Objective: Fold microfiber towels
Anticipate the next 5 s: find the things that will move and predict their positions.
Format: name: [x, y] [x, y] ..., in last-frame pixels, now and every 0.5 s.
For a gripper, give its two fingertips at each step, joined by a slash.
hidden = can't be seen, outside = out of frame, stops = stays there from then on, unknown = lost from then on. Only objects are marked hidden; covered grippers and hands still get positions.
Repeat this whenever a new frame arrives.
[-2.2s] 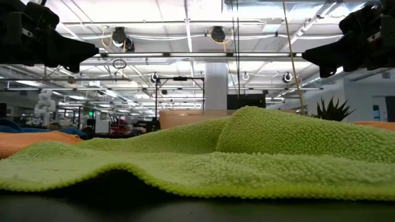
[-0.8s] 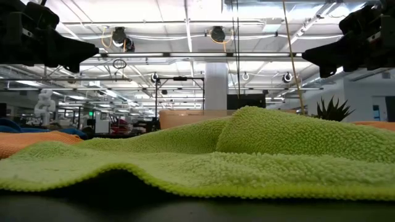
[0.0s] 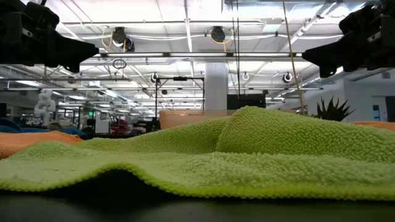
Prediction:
right gripper: [302, 56]/[305, 52] [302, 56]/[305, 52] [302, 56]/[305, 52] [305, 40]/[309, 35] [308, 23]/[312, 18] [307, 17]/[311, 13] [300, 29]/[304, 24] [293, 40]/[297, 35] [292, 69]/[297, 68] [290, 99]/[297, 101] [289, 128]/[296, 133]

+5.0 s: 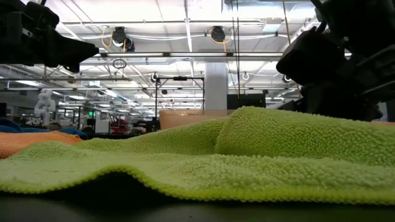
green microfiber towel: [216, 158] [231, 147] [250, 131] [218, 157] [217, 157] [217, 157] [217, 157] [217, 157] [220, 155] [227, 151] [232, 147]
left gripper: [98, 51]/[95, 47] [98, 51]/[95, 47] [98, 51]/[95, 47] [98, 50]/[95, 46] [98, 33]/[93, 25] [101, 15]/[95, 6] [107, 20]/[102, 11] [107, 20]/[102, 11] [109, 23]/[103, 14] [109, 33]/[104, 25] [129, 68]/[125, 64]
right gripper: [289, 128]/[296, 133] [271, 74]/[275, 76] [302, 14]/[306, 14] [362, 142]/[367, 147] [359, 147]/[364, 151] [358, 147]/[364, 151] [343, 112]/[354, 118] [333, 136]/[349, 142] [330, 133]/[335, 136] [322, 102]/[326, 105] [318, 87]/[322, 89]

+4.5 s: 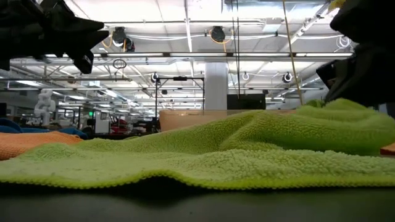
green microfiber towel: [227, 151] [232, 147] [237, 143] [238, 142] [238, 142] [238, 142] [238, 142] [238, 142] [230, 139] [213, 131] [195, 129]
left gripper: [109, 33]/[104, 25] [129, 68]/[125, 64] [150, 102]/[147, 103] [154, 118]/[149, 120] [153, 128]/[146, 131] [152, 137]/[143, 140] [155, 137]/[142, 142] [156, 135]/[146, 140] [151, 112]/[147, 114] [141, 65]/[138, 69] [128, 42]/[125, 47]
right gripper: [322, 102]/[326, 105] [318, 87]/[322, 89] [314, 72]/[318, 74] [314, 69]/[317, 71] [314, 69]/[317, 71] [314, 69]/[317, 71] [314, 69]/[317, 71] [314, 69]/[317, 71] [312, 67]/[316, 68] [311, 67]/[315, 69] [315, 88]/[315, 88]

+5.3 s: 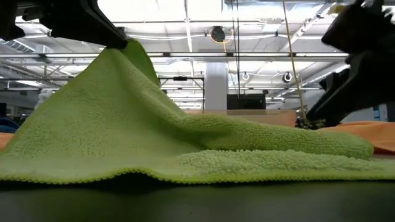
green microfiber towel: [179, 136] [179, 135] [179, 135] [186, 126] [193, 117] [200, 101] [204, 57] [206, 63] [207, 120] [208, 134] [207, 138]
left gripper: [128, 42]/[125, 46] [129, 39]/[126, 44] [129, 39]/[126, 44] [138, 26]/[135, 31] [147, 13]/[144, 18] [154, 2]/[151, 7] outside outside [153, 36]/[150, 40] [133, 79]/[130, 84] [89, 92]/[86, 98]
right gripper: [321, 125]/[307, 117] [296, 131]/[292, 133] [287, 134]/[281, 135] [290, 90]/[288, 92] [294, 46]/[294, 49] [296, 11]/[299, 15] outside outside [307, 27]/[311, 28] [304, 73]/[308, 77] [332, 91]/[339, 95]

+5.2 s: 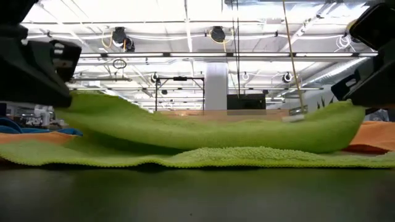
green microfiber towel: [207, 139] [202, 144] [202, 144] [203, 146] [204, 149] [204, 149] [204, 150] [201, 152] [191, 159] [188, 157] [188, 155]
left gripper: [71, 97]/[68, 104] [43, 92]/[34, 96] [41, 83]/[30, 84] [56, 94]/[49, 98] [5, 55]/[4, 60] [32, 85]/[23, 97] [59, 115]/[42, 134] [67, 139]/[47, 160] [10, 130]/[2, 139] [6, 97]/[4, 104] [32, 101]/[22, 99]
right gripper: [344, 97]/[352, 102] [367, 103]/[393, 107] [357, 112]/[387, 118] [361, 126]/[381, 139] [383, 125]/[387, 138] [340, 116]/[346, 119] [296, 107]/[304, 101] [266, 110]/[275, 99] [285, 146]/[290, 150] [285, 146]/[291, 150] [289, 147]/[295, 150]

